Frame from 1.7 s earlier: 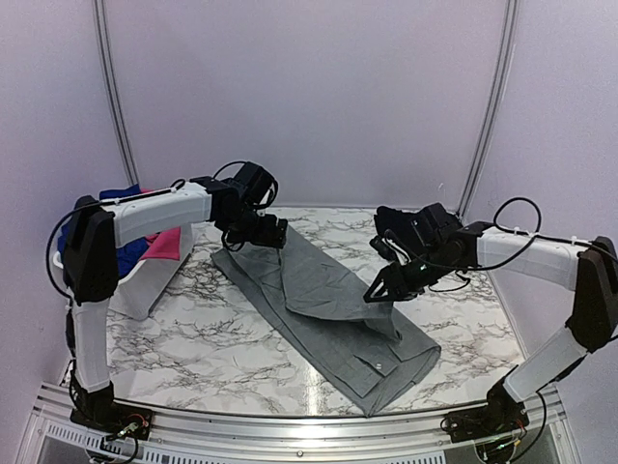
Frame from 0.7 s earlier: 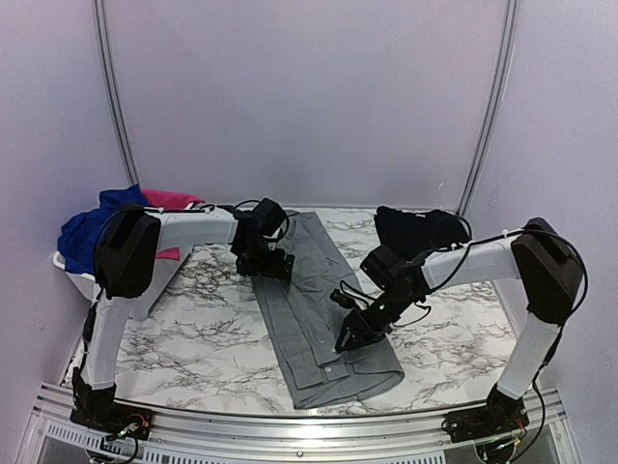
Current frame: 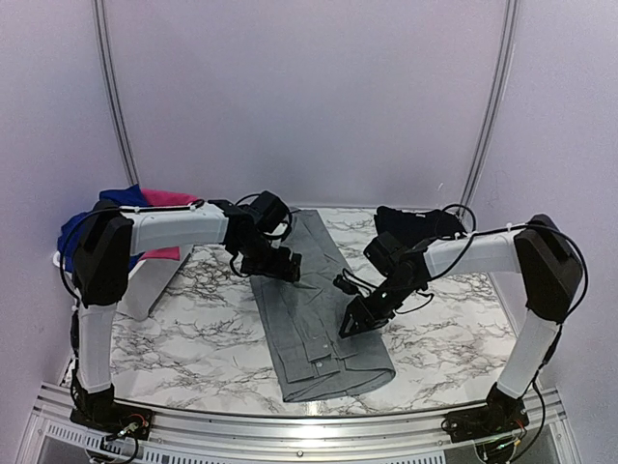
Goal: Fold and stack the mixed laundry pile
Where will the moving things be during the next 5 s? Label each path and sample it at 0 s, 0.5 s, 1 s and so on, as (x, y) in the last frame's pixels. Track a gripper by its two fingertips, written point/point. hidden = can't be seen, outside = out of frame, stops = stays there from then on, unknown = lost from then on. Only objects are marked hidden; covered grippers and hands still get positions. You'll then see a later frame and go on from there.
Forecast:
grey button-up shirt: (313, 309) (300, 307) (294, 305) (294, 305) (294, 305) (294, 305) (294, 306) (291, 316) (291, 308) (295, 285) (300, 272)
robot's left gripper: (264, 272)/(297, 278) (271, 281)/(303, 287) (263, 261)/(295, 267) (214, 213)/(250, 210) (189, 344)/(214, 338) (197, 368)/(214, 364) (216, 365)/(229, 362) (226, 388)/(226, 388) (230, 376)/(230, 376) (246, 297)/(246, 297) (259, 278)/(259, 278)
robot's right gripper: (340, 335)/(351, 332) (311, 356)/(320, 353) (294, 322)/(306, 318) (354, 239)/(382, 236) (356, 358)/(375, 362) (329, 376)/(345, 381) (317, 380)/(326, 384) (331, 391)/(331, 391) (339, 378)/(339, 378) (344, 300)/(344, 300) (339, 270)/(339, 270)

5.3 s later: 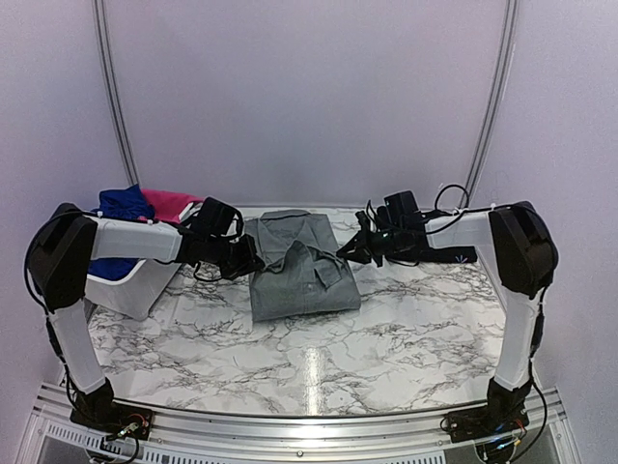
robot's left gripper: (263, 265)/(263, 265) (261, 268)/(261, 268) (261, 267)/(261, 267) (260, 268)/(260, 268) (257, 266)/(263, 262) (233, 244)/(259, 227) (235, 254)/(261, 238) (248, 221)/(276, 210) (246, 222)/(275, 213) (254, 242)/(283, 236) (278, 265)/(299, 257)
robot's right gripper: (339, 254)/(339, 254) (336, 263)/(336, 263) (346, 231)/(352, 239) (335, 276)/(335, 276) (318, 258)/(320, 259) (316, 264)/(321, 268) (310, 254)/(313, 258) (303, 255)/(308, 263) (299, 237)/(303, 249) (303, 217)/(307, 237) (319, 215)/(323, 231)

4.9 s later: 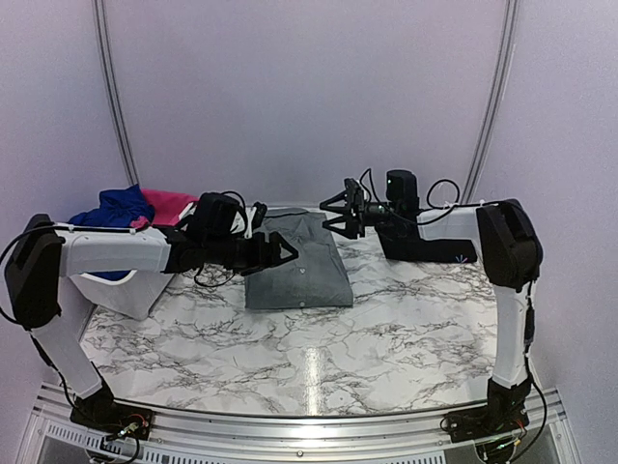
grey button-up shirt: (296, 262) (296, 262) (306, 268) (312, 280) stops
robot's left gripper: (273, 263)/(297, 255) (281, 283)/(294, 275) (276, 313)/(285, 306) (256, 302)/(275, 290) (256, 273)/(272, 263) (262, 280)/(275, 274) (264, 268)/(264, 268) (246, 260)/(263, 253) (248, 297)/(273, 286) (274, 294)/(288, 285) (267, 330)/(268, 330)
robot's right gripper: (321, 208)/(324, 225) (313, 265)/(319, 274) (326, 295)/(331, 300) (337, 288)/(344, 293) (303, 302)/(310, 304) (275, 305)/(284, 305) (283, 328)/(294, 327) (294, 280)/(303, 282) (321, 281)/(330, 284) (304, 277)/(311, 281) (308, 288)/(316, 291)

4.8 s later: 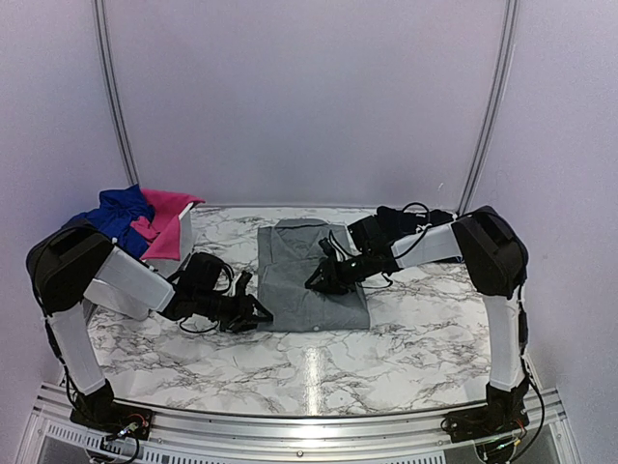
grey button-up shirt: (310, 277) (308, 282) (306, 287) (306, 291) (307, 294) (307, 297) (308, 298) (308, 299) (308, 299) (310, 302) (313, 306)
robot's left gripper: (265, 324)/(272, 319) (261, 324)/(263, 323) (265, 311)/(280, 304) (278, 315)/(281, 312) (263, 343)/(263, 343) (249, 299)/(269, 293) (279, 321)/(302, 312) (267, 342)/(287, 329) (291, 286)/(311, 272) (280, 297)/(301, 284) (265, 283)/(293, 302)
robot's right gripper: (307, 287)/(315, 290) (309, 292)/(317, 295) (301, 295)/(309, 297) (297, 284)/(306, 286) (300, 287)/(309, 290) (306, 259)/(319, 263) (313, 320)/(325, 332) (331, 334)/(340, 346) (314, 263)/(323, 273) (314, 289)/(322, 298) (315, 268)/(322, 271)

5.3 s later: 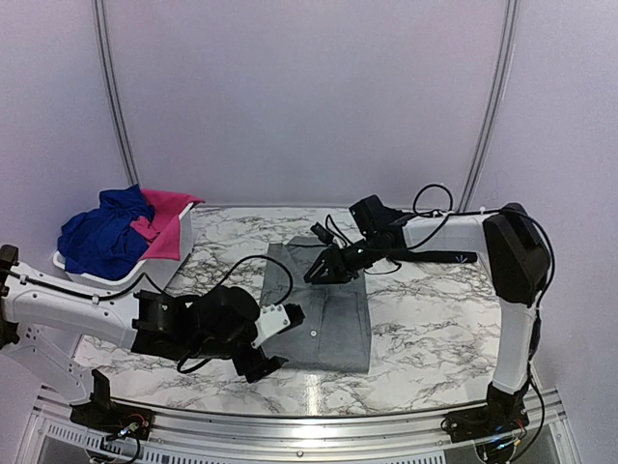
grey button-up shirt: (313, 306) (313, 306) (313, 307) (313, 324) (312, 343) (310, 358) (307, 362) (305, 360) (304, 355) stops
robot's left gripper: (269, 323)/(286, 361) (286, 355)/(288, 378) (298, 357)/(298, 357) (291, 375)/(291, 375) (299, 351)/(299, 351) (293, 355)/(293, 355) (283, 345)/(283, 346) (276, 315)/(277, 317) (282, 306)/(285, 316) (242, 293)/(264, 304) (249, 319)/(268, 320)
robot's right gripper: (306, 281)/(312, 282) (301, 305)/(306, 306) (299, 315)/(304, 314) (301, 318)/(306, 316) (298, 359)/(301, 357) (294, 371)/(300, 366) (284, 304)/(291, 302) (289, 323)/(295, 322) (303, 298)/(311, 300) (343, 279)/(353, 284) (335, 306)/(342, 306)

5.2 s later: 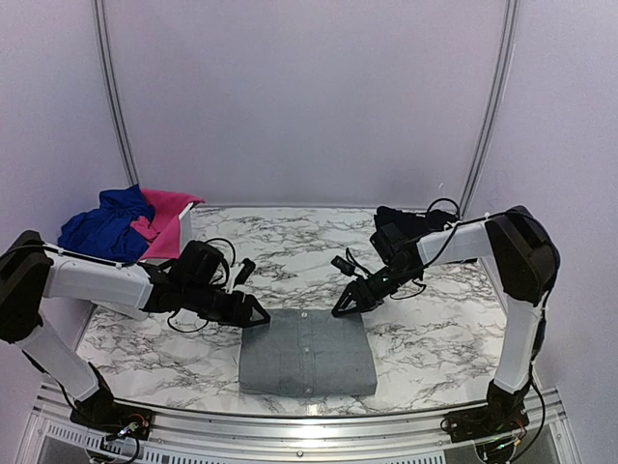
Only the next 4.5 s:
grey button-up shirt: (306, 354) (307, 353) (308, 350) (310, 344) (311, 337) (306, 334) (304, 334) (303, 332) (304, 330) (310, 320)
robot's left gripper: (253, 318)/(269, 319) (244, 314)/(268, 317) (263, 309)/(265, 309) (269, 312)/(270, 312) (268, 303)/(268, 303) (259, 307)/(259, 307) (250, 297)/(268, 297) (222, 221)/(249, 217) (268, 304)/(293, 295) (267, 283)/(288, 272)
robot's right gripper: (334, 313)/(340, 313) (340, 318)/(345, 317) (348, 309)/(348, 309) (351, 310)/(351, 310) (347, 298)/(347, 298) (339, 296)/(339, 296) (341, 294)/(346, 294) (349, 254)/(360, 255) (323, 294)/(333, 299) (329, 267)/(340, 273)

